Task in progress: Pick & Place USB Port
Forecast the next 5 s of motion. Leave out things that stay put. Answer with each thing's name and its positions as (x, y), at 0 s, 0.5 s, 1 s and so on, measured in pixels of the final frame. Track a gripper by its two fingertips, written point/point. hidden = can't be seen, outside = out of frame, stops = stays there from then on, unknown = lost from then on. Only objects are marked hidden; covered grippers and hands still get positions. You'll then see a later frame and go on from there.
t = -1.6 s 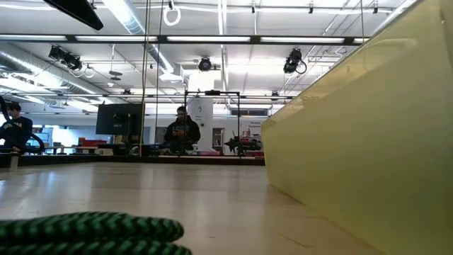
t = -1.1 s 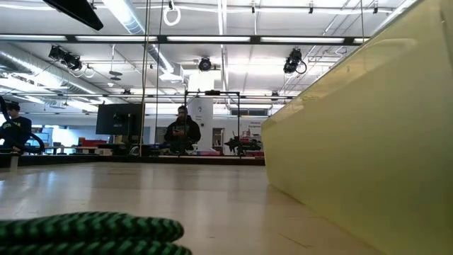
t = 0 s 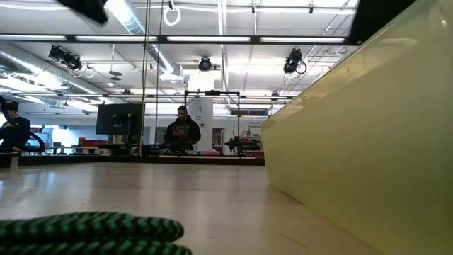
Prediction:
green braided USB cable: (88, 237) (88, 237) (88, 237) (88, 237) (85, 231) (98, 214) (110, 82) hidden hidden hidden hidden
robot's left gripper: (106, 15)/(92, 4) (52, 75)/(17, 56) outside outside outside outside (64, 83)/(61, 81) outside outside outside outside
robot's right gripper: (357, 46)/(368, 49) (320, 50)/(329, 52) (325, 44)/(333, 48) (325, 44)/(333, 48) (323, 43)/(331, 47) (322, 42)/(331, 47) (318, 40)/(327, 46) outside outside outside outside

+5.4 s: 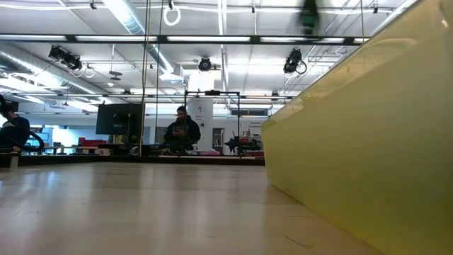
robot's left gripper: outside (131, 30)/(128, 26) (116, 35)/(112, 30) (111, 32)/(106, 26) (106, 29)/(101, 23) (109, 27)/(104, 21) (128, 17)/(127, 13) (174, 22)/(177, 21) (205, 38)/(208, 37) (204, 43)/(208, 40) (160, 32)/(162, 28)
robot's right gripper: outside outside outside outside outside outside outside/(326, 10) outside/(263, 6) (216, 19)/(223, 28) (217, 23)/(225, 32) (252, 16)/(256, 26)

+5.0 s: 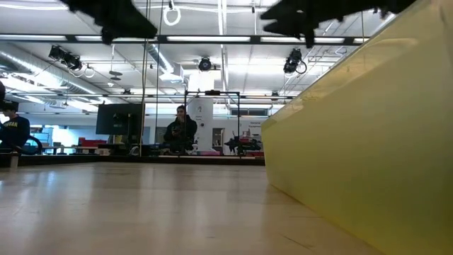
robot's left gripper: (160, 32)/(162, 28) (125, 64)/(125, 60) (118, 80)/(118, 76) (119, 79)/(120, 75) (119, 79)/(120, 75) (120, 81)/(121, 77) (106, 61)/(98, 56) (112, 64)/(106, 58) stops
robot's right gripper: (252, 16)/(256, 26) (309, 79)/(311, 85) (342, 112)/(341, 115) (346, 52)/(345, 61) stops

